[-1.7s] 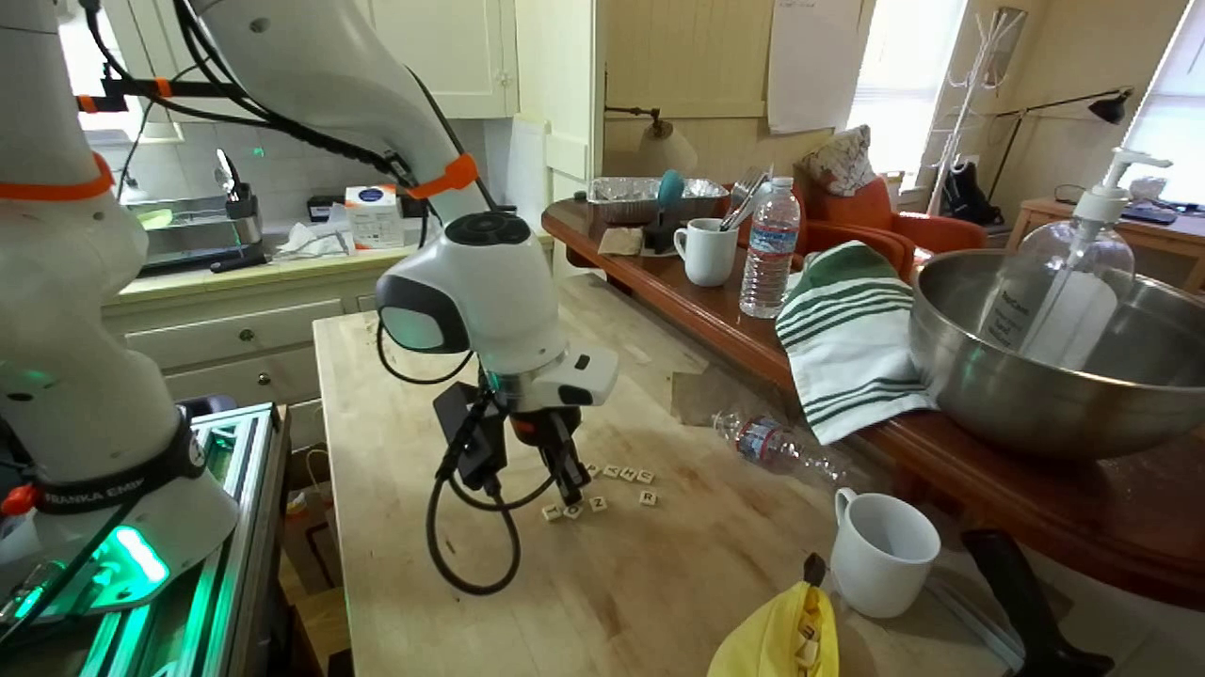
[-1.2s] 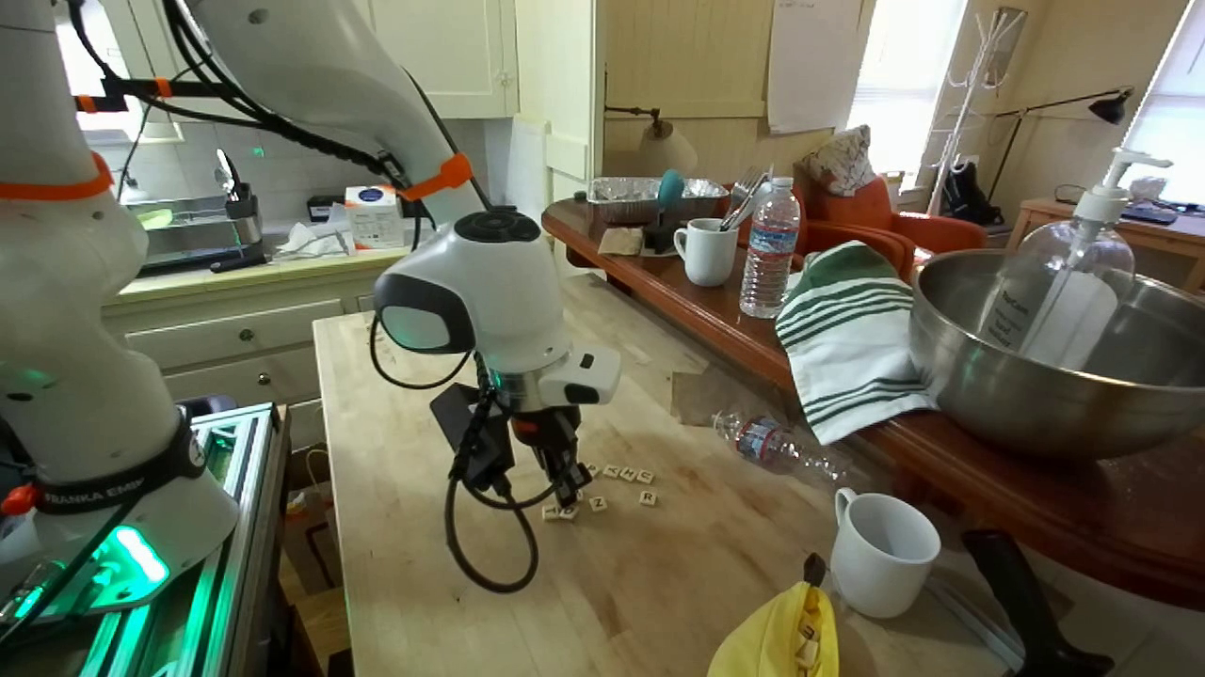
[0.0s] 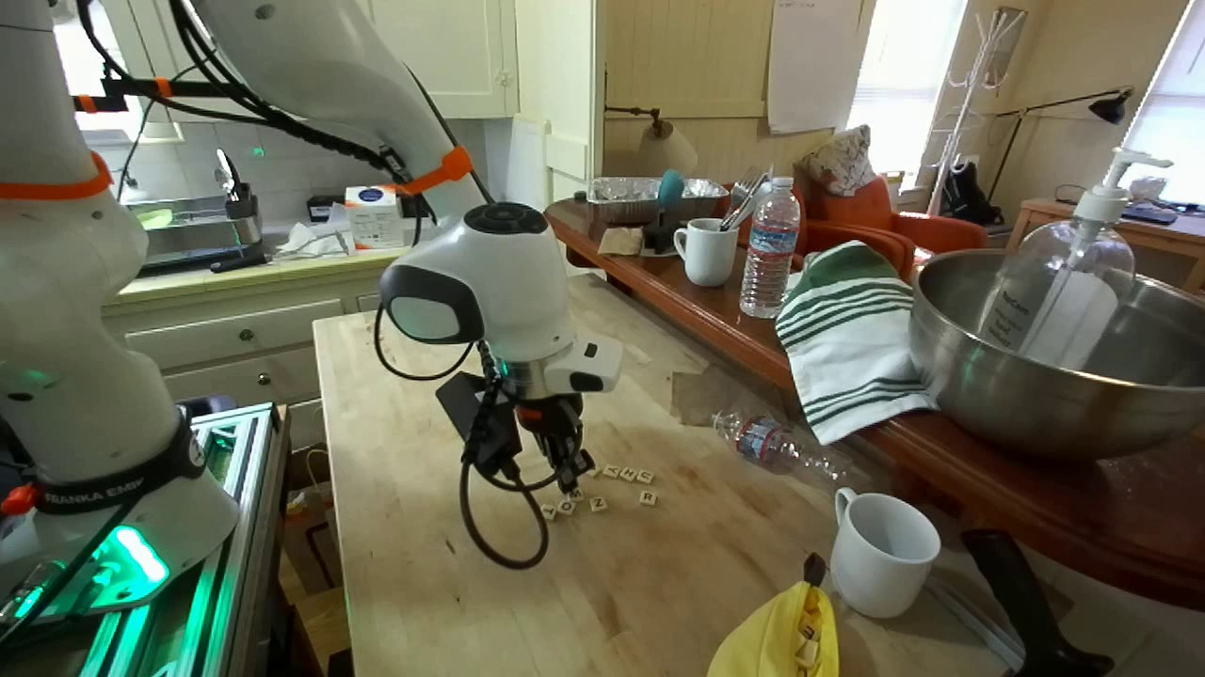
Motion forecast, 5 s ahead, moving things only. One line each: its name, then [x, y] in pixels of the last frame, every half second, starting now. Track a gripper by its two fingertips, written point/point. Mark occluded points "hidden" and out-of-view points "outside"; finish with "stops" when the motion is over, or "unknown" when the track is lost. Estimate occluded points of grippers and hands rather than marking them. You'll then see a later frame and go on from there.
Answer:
small cream letter tile: [576, 495] [576, 495] [576, 494] [579, 487] [584, 464] [584, 458] [588, 442] [589, 432] stops
gripper: [568, 488]/[568, 487] [579, 484]/[578, 484] [582, 489]/[581, 488] [582, 480]/[582, 480] [583, 460]/[583, 460] [586, 452]/[586, 452] [590, 439]/[589, 439] [594, 428]/[594, 428] stops

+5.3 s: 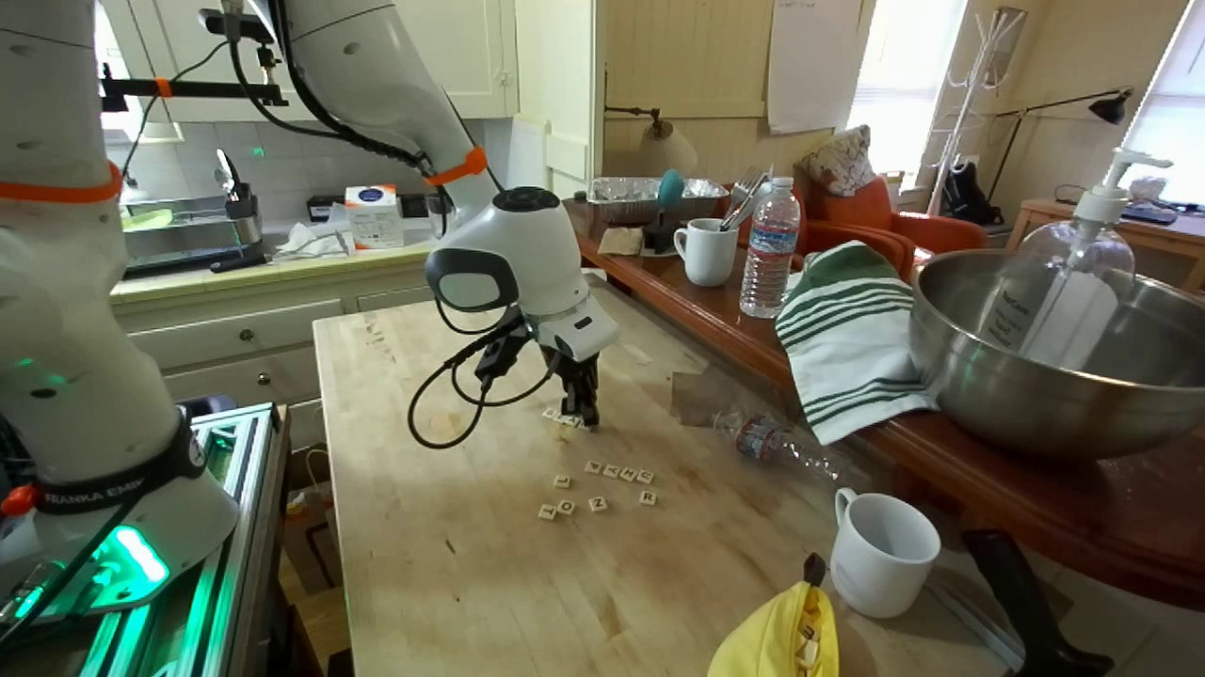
gripper: [592, 422]/[592, 422] [591, 421]/[591, 420] [591, 421]/[591, 420] [591, 421]/[591, 421] [589, 422]/[589, 421] [592, 412]/[592, 411] [585, 393]/[585, 393] [564, 378]/[562, 366] [563, 376]/[538, 348] [563, 373]/[519, 348] [567, 372]/[517, 351]

